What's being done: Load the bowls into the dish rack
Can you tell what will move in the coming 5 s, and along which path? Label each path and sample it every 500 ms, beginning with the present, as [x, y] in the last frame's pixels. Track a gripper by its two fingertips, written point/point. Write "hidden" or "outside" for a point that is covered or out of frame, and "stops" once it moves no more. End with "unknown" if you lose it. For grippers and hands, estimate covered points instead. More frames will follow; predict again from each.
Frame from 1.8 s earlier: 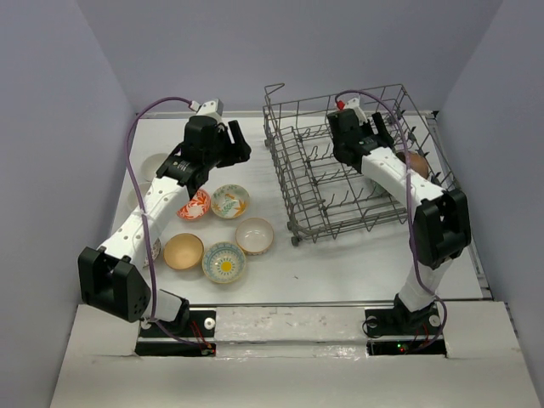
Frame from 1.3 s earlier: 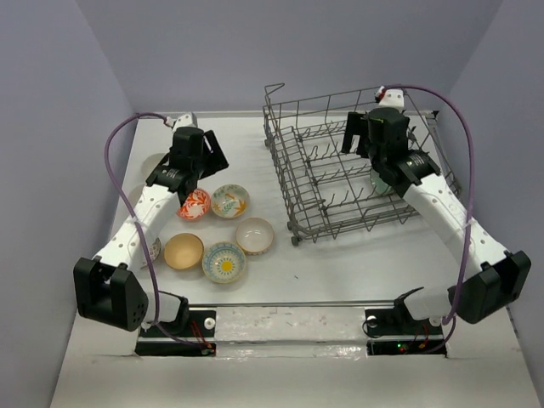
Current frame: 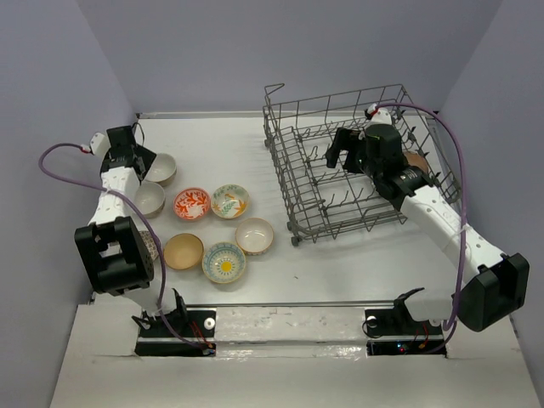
white bowl with orange flower: [159, 169] [159, 169] [159, 169] [159, 169] [160, 168] [164, 159] [179, 148] [203, 119] [233, 122] [244, 137] [252, 140]
robot's left gripper: [136, 179]/[147, 161] [123, 174]/[134, 160] [131, 176]/[143, 163] [137, 179]/[148, 168] [143, 178]/[150, 170] [150, 168]/[150, 168] [162, 159]/[162, 158] [183, 121]/[183, 121] [215, 126]/[215, 125] [226, 137]/[226, 137] [237, 140]/[238, 140]
robot's right gripper: [328, 153]/[355, 155] [326, 153]/[354, 155] [325, 154]/[353, 156] [325, 155]/[352, 157] [324, 156]/[351, 158] [324, 156]/[351, 158] [324, 156]/[352, 158] [321, 150]/[349, 152] [276, 131]/[303, 130] [262, 133]/[283, 130] [261, 132]/[277, 129]

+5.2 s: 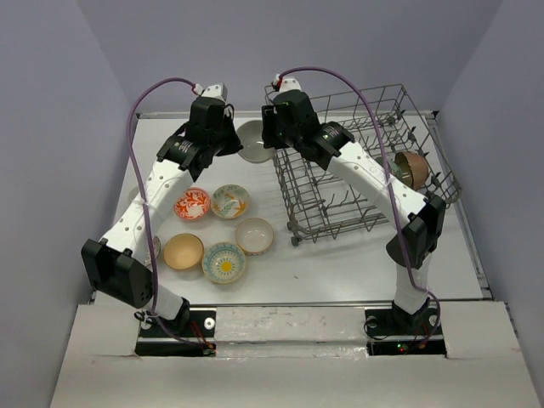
white bowl with orange flower: [256, 141] [256, 138] [257, 139] [287, 123] [341, 118] [372, 138] [382, 159] [381, 169] [379, 172] stops
robot's left gripper: [238, 140]/[238, 140] [238, 136]/[238, 136] [234, 131]/[245, 129] [230, 122]/[244, 119] [220, 137]/[237, 134] [210, 165]/[224, 161] stops
robot's right gripper: [263, 135]/[275, 133] [272, 133]/[272, 133] [274, 135]/[276, 135] [296, 121]/[297, 120] [401, 111]/[403, 111] [393, 137]/[395, 137] [394, 148]/[395, 147] [392, 152]/[393, 151] [389, 151]/[390, 151] stops

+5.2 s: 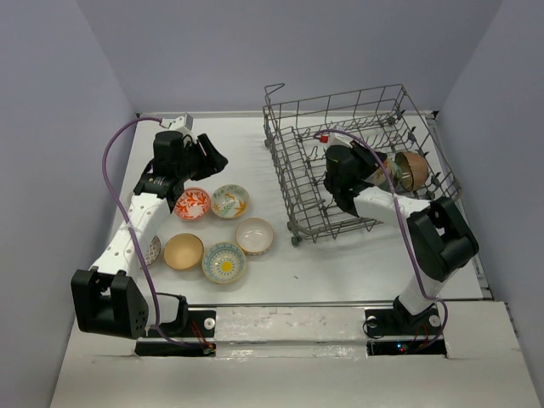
white bowl with orange flower: [374, 173] [371, 174] [367, 176] [364, 178] [364, 178] [363, 179] [363, 179] [363, 179] [363, 179] hidden [363, 179]
robot's left gripper: [212, 164]/[226, 160] [213, 164]/[226, 159] [212, 164]/[226, 159] [213, 164]/[226, 159] [213, 164]/[227, 160] [214, 165]/[227, 160] [212, 165]/[225, 160] [182, 172]/[196, 163] [140, 194]/[150, 179] [129, 211]/[138, 197] [136, 211]/[144, 199]
robot's right gripper: [384, 155]/[385, 154] [381, 156]/[382, 155] [378, 159]/[379, 158] [374, 166]/[375, 166] [366, 166]/[372, 163] [356, 166]/[366, 161] [346, 161]/[360, 158] [342, 153]/[361, 153] [339, 154]/[359, 156] [335, 156]/[357, 158] [333, 158]/[354, 160]

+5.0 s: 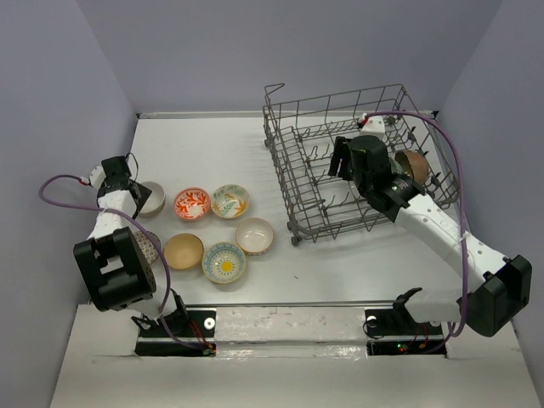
plain white bowl: [148, 199] [148, 199] [148, 199] [148, 198] [149, 197] [147, 185] [142, 158] [181, 144] [230, 134] [263, 129] [269, 130]
robot's left gripper: [136, 211]/[144, 199] [135, 211]/[143, 199] [132, 208]/[139, 196] [134, 211]/[141, 200] [139, 215]/[145, 204] [145, 209]/[145, 209] [136, 179]/[136, 179] [172, 126]/[172, 126] [235, 124]/[235, 124] [247, 128]/[247, 128] [256, 131]/[256, 131]
robot's right gripper: [333, 158]/[354, 160] [331, 160]/[353, 161] [330, 160]/[353, 161] [330, 160]/[353, 161] [330, 161]/[352, 162] [329, 162]/[352, 163] [331, 162]/[353, 163] [317, 132]/[338, 134] [285, 128]/[304, 128] [282, 130]/[302, 130] [286, 126]/[297, 126]

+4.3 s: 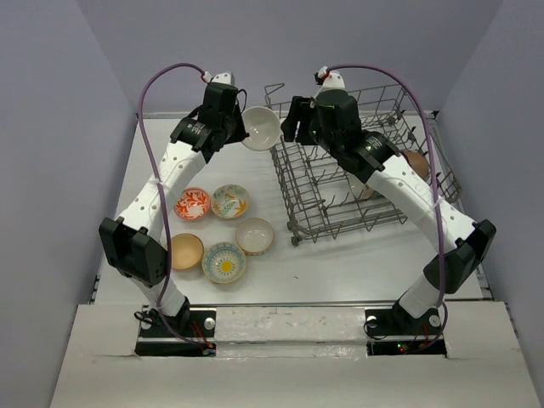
plain white bowl: [260, 128] [267, 130] [273, 131] [275, 131] [276, 131] hidden hidden hidden hidden [344, 167] [342, 169]
robot's left gripper: [242, 131]/[242, 131] [254, 130]/[254, 130] [256, 131]/[256, 131] [256, 131]/[256, 131] [255, 130]/[257, 130] [243, 113]/[257, 112] [192, 145]/[208, 140] [187, 158]/[202, 151] [189, 157]/[204, 151] stops
robot's right gripper: [283, 124]/[303, 124] [281, 128]/[300, 128] [287, 127]/[295, 127] [289, 128]/[293, 128] [293, 127]/[295, 127] [319, 118]/[320, 118] [381, 119]/[383, 119] [368, 145]/[369, 145] [357, 149]/[358, 148] [356, 155]/[357, 154] [352, 158]/[353, 157]

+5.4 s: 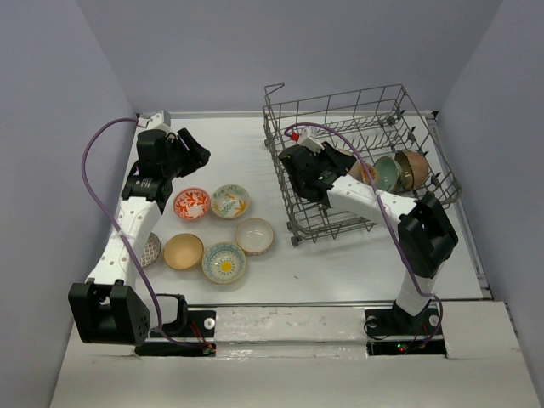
robot's right gripper: [353, 157]/[354, 157] [353, 160]/[354, 159] [356, 157]/[357, 157] [359, 158]/[360, 157] [357, 161]/[358, 161] [356, 161]/[357, 161] [349, 162]/[355, 159] [346, 162]/[353, 159] [338, 160]/[353, 157] [348, 145]/[373, 149] [349, 166]/[364, 169]

